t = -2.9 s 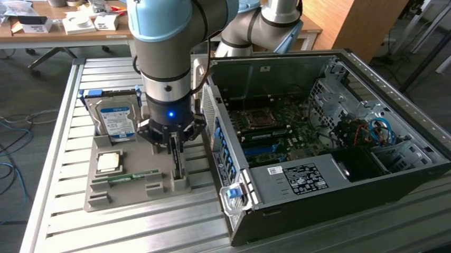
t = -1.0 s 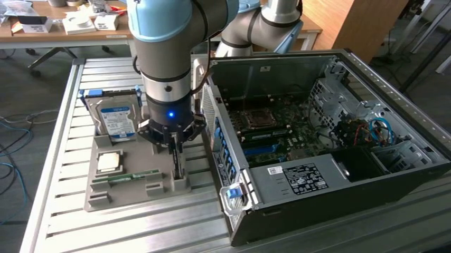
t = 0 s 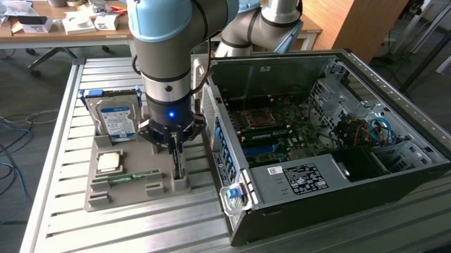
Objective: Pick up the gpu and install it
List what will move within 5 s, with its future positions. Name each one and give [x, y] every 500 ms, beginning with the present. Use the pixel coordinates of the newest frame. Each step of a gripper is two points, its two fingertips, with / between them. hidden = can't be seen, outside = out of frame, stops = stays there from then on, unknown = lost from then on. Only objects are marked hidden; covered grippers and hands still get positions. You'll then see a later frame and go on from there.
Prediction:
black graphics card: [175, 152] [175, 152] [175, 150] [175, 147] [174, 141] [174, 136] [174, 130] [173, 125] [173, 118] [172, 111] [172, 105]
gripper: [181, 151]/[174, 152] [181, 151]/[174, 152] [181, 149]/[173, 150] [180, 146]/[173, 147] [180, 141]/[172, 142] [180, 136]/[172, 138] [179, 130]/[171, 131] [179, 123]/[170, 124] [178, 115]/[169, 116] [177, 108]/[169, 109] [177, 102]/[168, 103]

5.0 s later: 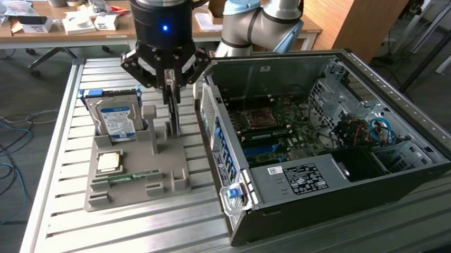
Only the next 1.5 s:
black graphics card: [172, 105] [171, 98] [171, 91] [171, 85]
gripper: [177, 102]/[168, 103] [176, 95]/[167, 96] [176, 88]/[166, 89] [175, 83]/[166, 84]

